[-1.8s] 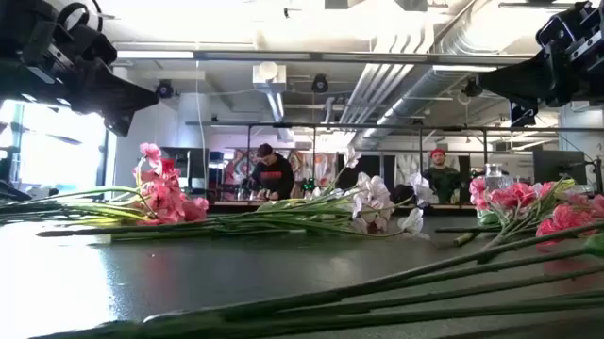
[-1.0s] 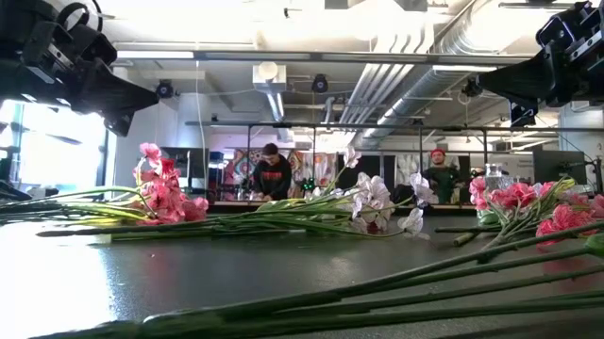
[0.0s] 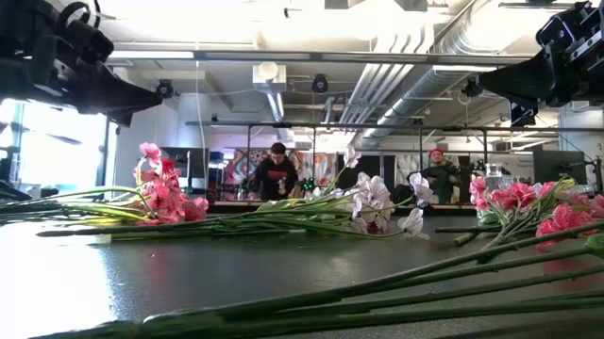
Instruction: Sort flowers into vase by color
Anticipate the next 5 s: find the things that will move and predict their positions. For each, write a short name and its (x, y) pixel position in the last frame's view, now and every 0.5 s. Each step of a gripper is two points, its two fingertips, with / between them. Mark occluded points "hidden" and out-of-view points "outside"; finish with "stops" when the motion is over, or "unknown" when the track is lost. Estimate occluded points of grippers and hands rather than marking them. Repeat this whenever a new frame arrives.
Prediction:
left gripper: (162, 99)/(129, 126) (167, 95)/(128, 122) (167, 73)/(127, 124) (165, 66)/(128, 123) (163, 60)/(128, 122) (164, 62)/(127, 124) (179, 94)/(121, 137) (228, 121)/(221, 131) (209, 162)/(200, 169) (164, 163)/(157, 164) (84, 180)/(79, 178)
right gripper: (477, 80)/(512, 126) (477, 80)/(512, 126) (478, 74)/(513, 128) (475, 85)/(515, 132) (471, 96)/(517, 137) (468, 108)/(508, 143) (461, 129)/(467, 161) (449, 139)/(466, 163) (420, 137)/(434, 158) (404, 140)/(420, 158) (402, 142)/(420, 160)

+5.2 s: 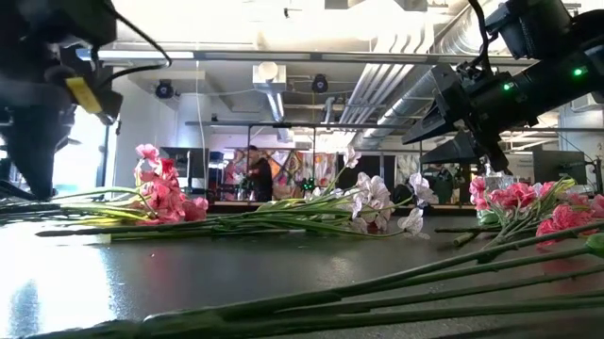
pink flower bunch: (140, 196) (135, 198) (155, 181) (193, 106) (214, 47) (201, 48) (188, 49) (183, 50) (180, 68) (170, 93) (171, 96)
left gripper: (47, 199)/(42, 196) (26, 226)/(21, 224) (59, 201)/(53, 200) (142, 126)/(137, 127) (200, 68)/(197, 72) (195, 64)/(190, 70) (191, 60)/(184, 67) (186, 60)/(177, 69) (182, 79)/(174, 91) (178, 96)/(167, 108) (177, 105)/(155, 110)
right gripper: (402, 142)/(420, 160) (402, 142)/(420, 161) (403, 145)/(421, 165) (404, 146)/(422, 168) (407, 148)/(425, 169) (414, 152)/(432, 171) (422, 155)/(439, 173) (423, 155)/(442, 173) stops

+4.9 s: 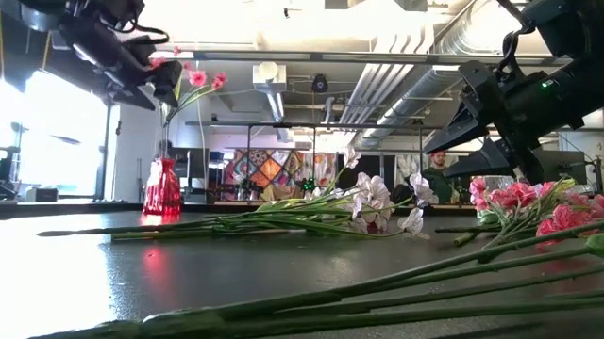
left gripper: (176, 105)/(154, 109) (178, 105)/(158, 112) (197, 130)/(183, 140) (229, 153)/(224, 165) (265, 167)/(258, 183) (276, 199)/(263, 211) (297, 166)/(292, 184) (277, 134)/(279, 158) (283, 111)/(286, 141) (292, 90)/(294, 124) (310, 75)/(309, 106)
right gripper: (424, 151)/(444, 173) (425, 148)/(444, 170) (424, 141)/(444, 163) (422, 139)/(443, 161) (422, 147)/(441, 171) (425, 157)/(444, 183) (428, 147)/(434, 162) (483, 134)/(490, 137) (497, 152)/(517, 161) (514, 170)/(546, 183) (547, 187)/(583, 195)

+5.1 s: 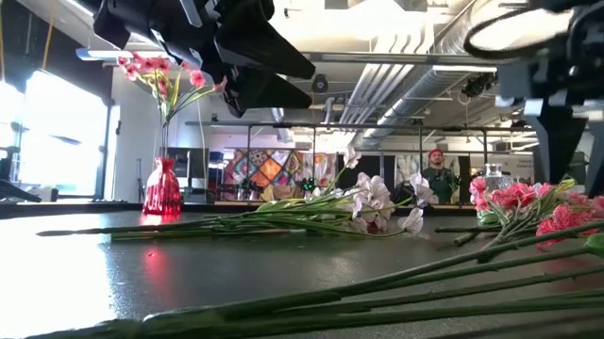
pink flower bunch: (524, 207) (521, 208) (501, 197) (459, 144) (421, 117) (394, 102) (383, 107) (391, 101) (401, 61) (376, 17) (352, 8)
left gripper: (314, 72)/(311, 103) (313, 80)/(308, 109) (318, 85)/(311, 110) (333, 45)/(329, 82) (336, 17)/(336, 64) (338, 15)/(338, 66) (336, 68)/(333, 105) (335, 118)/(333, 132) (344, 103)/(341, 108) (355, 56)/(353, 61) (360, 29)/(358, 37)
right gripper: (553, 190)/(591, 198) (566, 214)/(593, 216) (525, 185)/(532, 186) (449, 99)/(453, 103) (407, 60)/(411, 63) (375, 37)/(379, 41) (363, 45)/(367, 50) (361, 53)/(364, 57) outside (392, 19)/(411, 34) (378, 17)/(401, 4)

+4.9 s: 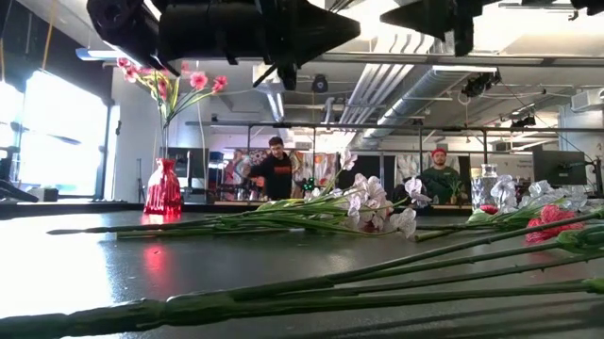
pink flower bunch: (354, 5) (347, 19) (340, 33) (351, 43) (353, 50) (341, 40) (304, 24) (252, 22) (198, 36) (174, 52) (171, 69)
left gripper: (360, 26)/(359, 33) (360, 38)/(358, 51) (360, 49)/(357, 69) (362, 43)/(358, 65) (362, 46)/(359, 60) (352, 43)/(351, 50) (313, 32)/(311, 38) (258, 35)/(256, 40) (206, 56)/(201, 55) (183, 78)/(177, 77) (180, 98)/(173, 103)
right gripper: (380, 17)/(406, 2) (367, 17)/(384, 13) (354, 17)/(362, 24) (359, 27)/(365, 32) (354, 27)/(358, 33) (358, 26)/(365, 34) (379, 72)/(389, 81) (411, 151)/(419, 156) (415, 173)/(421, 178) stops

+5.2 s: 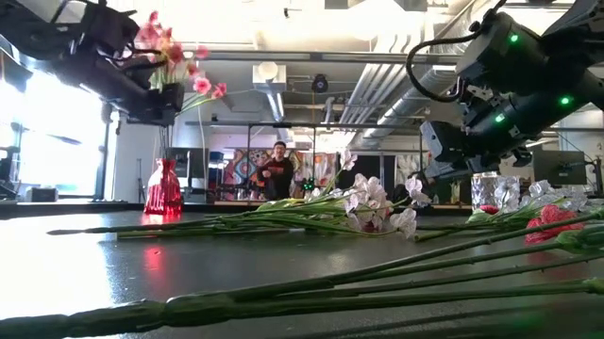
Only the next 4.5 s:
left gripper: (179, 105)/(172, 113) (170, 117)/(158, 122) (160, 128)/(143, 131) (160, 133)/(142, 136) (166, 134)/(150, 139) (171, 135)/(158, 142) (168, 126)/(162, 137) (155, 106)/(163, 128) (141, 72)/(173, 120) (176, 55)/(226, 123)
right gripper: (412, 176)/(418, 181) (418, 166)/(426, 173) (425, 156)/(434, 164) (430, 147)/(438, 157) (435, 136)/(440, 151) (439, 126)/(443, 145) (419, 112)/(421, 133) (393, 90)/(402, 113) (409, 65)/(464, 107) (446, 74)/(542, 194)

